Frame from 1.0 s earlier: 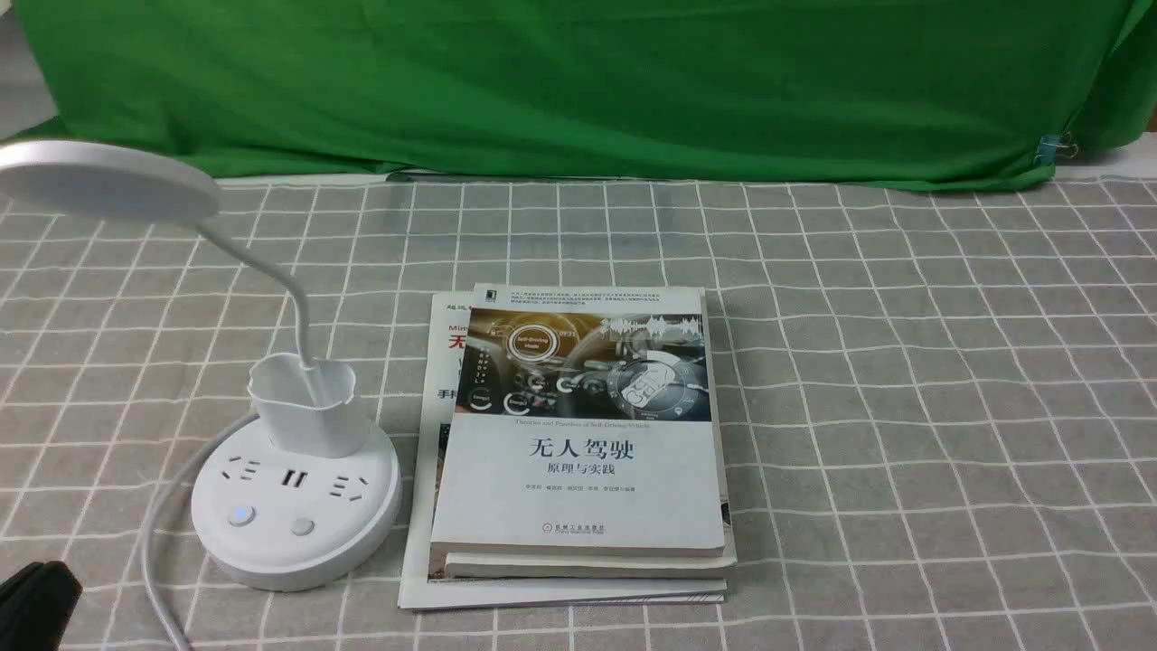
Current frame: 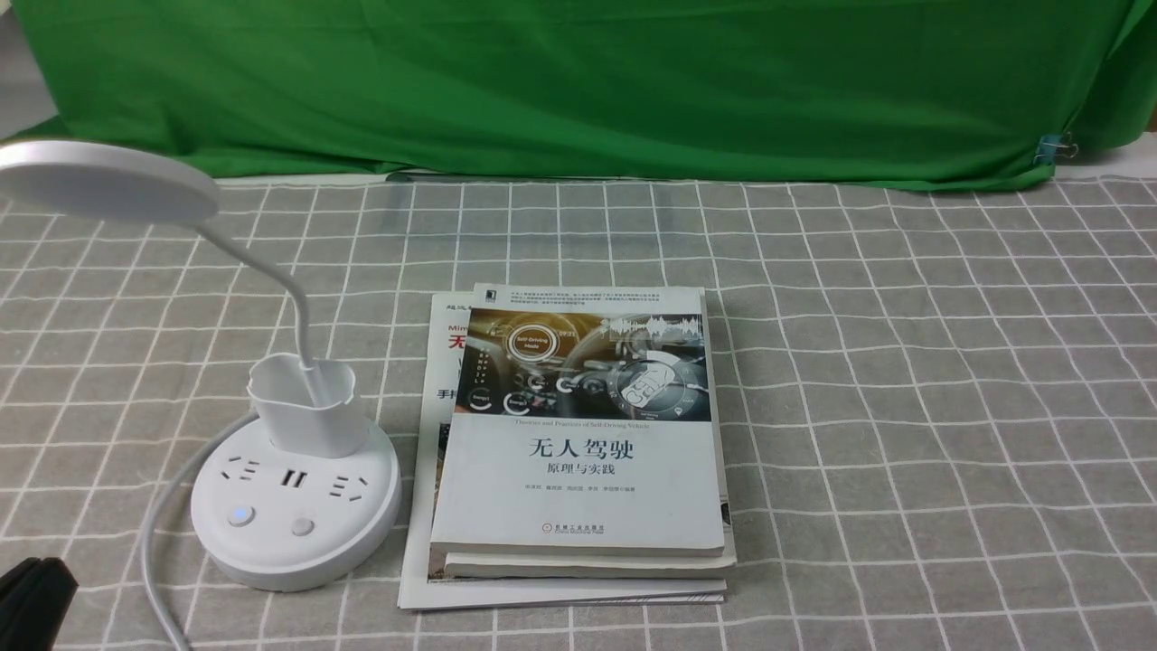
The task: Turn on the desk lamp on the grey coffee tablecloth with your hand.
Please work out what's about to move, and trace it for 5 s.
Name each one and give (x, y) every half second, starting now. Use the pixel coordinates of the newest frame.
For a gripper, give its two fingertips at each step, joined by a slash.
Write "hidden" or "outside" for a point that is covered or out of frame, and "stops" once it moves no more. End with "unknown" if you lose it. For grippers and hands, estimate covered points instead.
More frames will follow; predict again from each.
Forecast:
robot's left gripper: (44, 581)/(48, 581) (10, 518)/(14, 518) outside (63, 445)/(67, 445) (221, 511)/(224, 512) (283, 499)/(287, 499) (302, 511)/(305, 512) (307, 519)/(310, 520) (271, 508)/(275, 509) (160, 495)/(164, 496) (93, 486)/(97, 487)

